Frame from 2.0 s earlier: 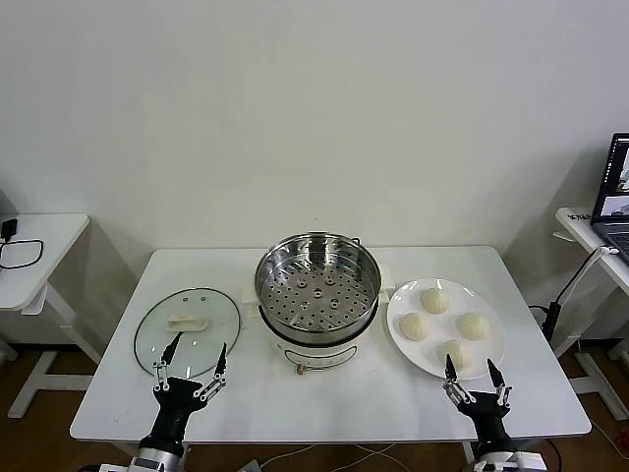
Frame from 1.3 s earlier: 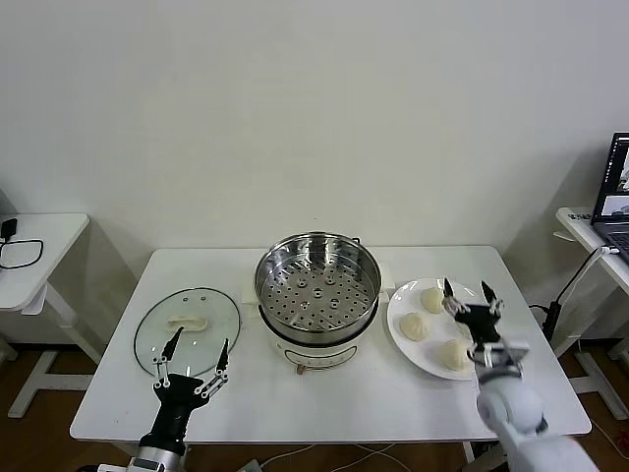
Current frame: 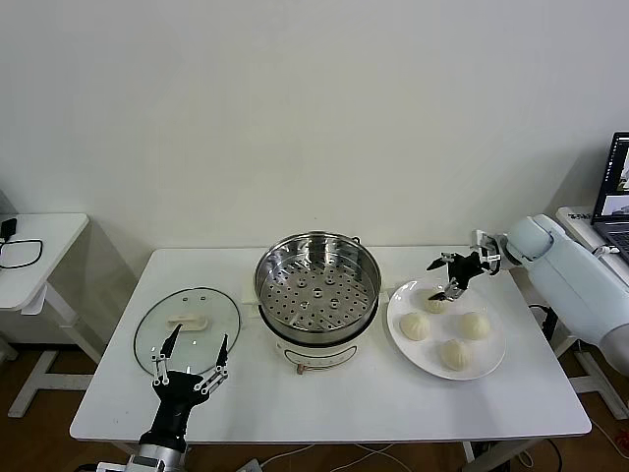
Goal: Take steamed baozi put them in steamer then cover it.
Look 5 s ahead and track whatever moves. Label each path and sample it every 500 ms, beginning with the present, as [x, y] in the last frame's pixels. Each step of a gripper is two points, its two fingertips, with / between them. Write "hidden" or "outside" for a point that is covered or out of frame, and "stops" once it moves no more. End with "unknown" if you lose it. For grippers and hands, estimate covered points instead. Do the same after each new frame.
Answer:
white baozi: [434, 300] [434, 300] [434, 300] [423, 294] [394, 272] [364, 250] [332, 250] [315, 264] stops
robot's left gripper: [178, 327]/[226, 337] [178, 329]/[225, 339] [177, 329]/[224, 339] [176, 328]/[224, 337] [175, 325]/[224, 335] [172, 324]/[221, 333] [170, 322]/[219, 331] [167, 322]/[217, 330] [163, 321]/[214, 329] [167, 319]/[217, 327] [169, 318]/[219, 327]
robot's right gripper: [437, 276]/[440, 306] [440, 281]/[448, 310] [439, 287]/[447, 315] [437, 289]/[444, 310] [416, 246]/[431, 267] [361, 230]/[384, 243] [318, 250]/[343, 257] [309, 263]/[334, 268] [304, 258]/[337, 266] [363, 226]/[391, 251] [424, 268]/[440, 298]

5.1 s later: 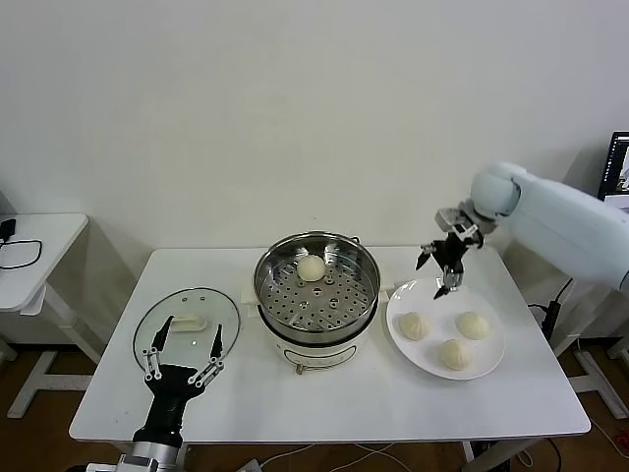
white baozi: [415, 325] [415, 325] [415, 325] [415, 324] [417, 293] [381, 264] [328, 266] [299, 287] [289, 298] stops
robot's right gripper: [426, 276]/[441, 306] [420, 303]/[432, 333] [415, 310]/[425, 339] [415, 314]/[423, 338] [422, 281]/[431, 302] [378, 241]/[390, 263] [319, 262]/[330, 283] [296, 281]/[307, 302] [288, 283]/[301, 311] [304, 265]/[321, 296] [411, 254]/[430, 285]

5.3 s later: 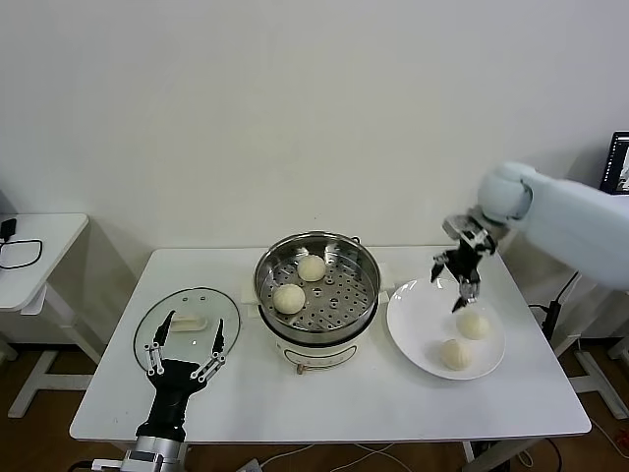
white baozi: [455, 354] [455, 354] [455, 354] [453, 349] [417, 294] [361, 268] [344, 293] [336, 311] stops
robot's right gripper: [442, 288]/[462, 319] [454, 329]/[473, 359] [452, 339]/[470, 370] [450, 336]/[463, 359] [410, 269]/[429, 291] [344, 266]/[372, 277] [325, 301]/[355, 300] [327, 312]/[356, 307] [324, 318]/[360, 310] [324, 289]/[362, 286] [397, 233]/[426, 259]

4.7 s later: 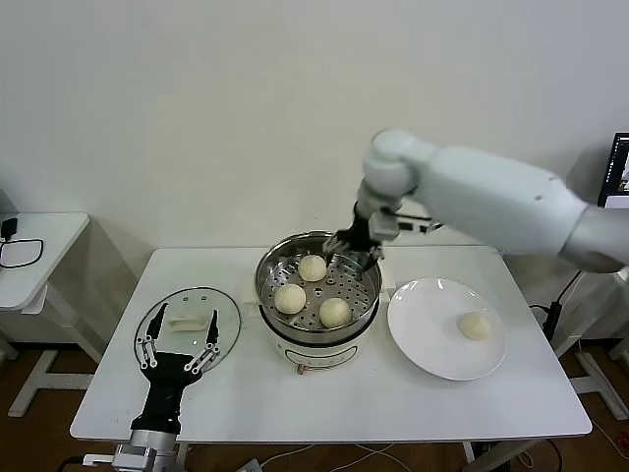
white baozi: [474, 325] [474, 325] [474, 325] [474, 325] [474, 325] [474, 324] [463, 292] [404, 254] [360, 259] [350, 273] [351, 279]
robot's right gripper: [338, 261]/[376, 269] [439, 237]/[461, 267] [473, 281]/[486, 311] [471, 303]/[482, 332] [470, 311]/[482, 340] [473, 314]/[483, 339] [466, 288]/[477, 310] [401, 240]/[414, 261] [356, 250]/[370, 271] [349, 266]/[362, 285] [351, 271]/[364, 291]

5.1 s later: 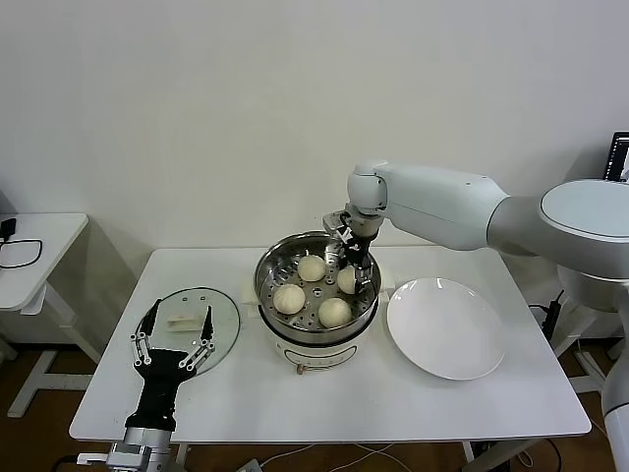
robot's left gripper: [156, 302]/[209, 309] [156, 302]/[208, 309] [150, 292]/[202, 302] [158, 288]/[200, 306] [163, 304]/[185, 326] [168, 316]/[181, 337] [171, 307]/[181, 329] [175, 302]/[186, 324] [176, 295]/[187, 317] [178, 297]/[186, 314] [182, 305]/[184, 309]
robot's right gripper: [350, 271]/[364, 292] [343, 265]/[361, 292] [317, 217]/[324, 254] [373, 159]/[342, 185] [447, 203]/[409, 208] [481, 247]/[444, 245] [486, 275]/[448, 271] [485, 284]/[447, 281] [483, 290]/[446, 287] [481, 291]/[443, 288] [476, 290]/[439, 288]

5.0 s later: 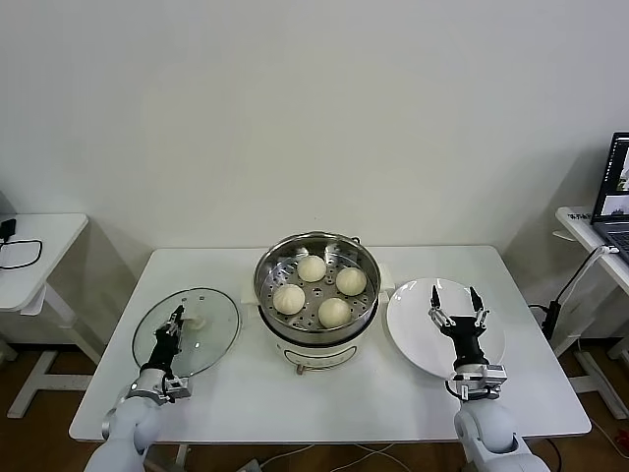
glass lid with white handle: [186, 332] [160, 310] [190, 252] [242, 262] [295, 271] [317, 277] [318, 280] stops
robot's left gripper: [182, 305]/[184, 309] [158, 285]/[160, 289] [164, 220]/[167, 223] [268, 221]/[270, 226] [304, 233]/[305, 237] [316, 239]/[317, 243] [318, 244]/[318, 248] [319, 246]/[319, 250] [320, 242]/[320, 257] [315, 247]/[319, 276] [247, 238]/[276, 266]

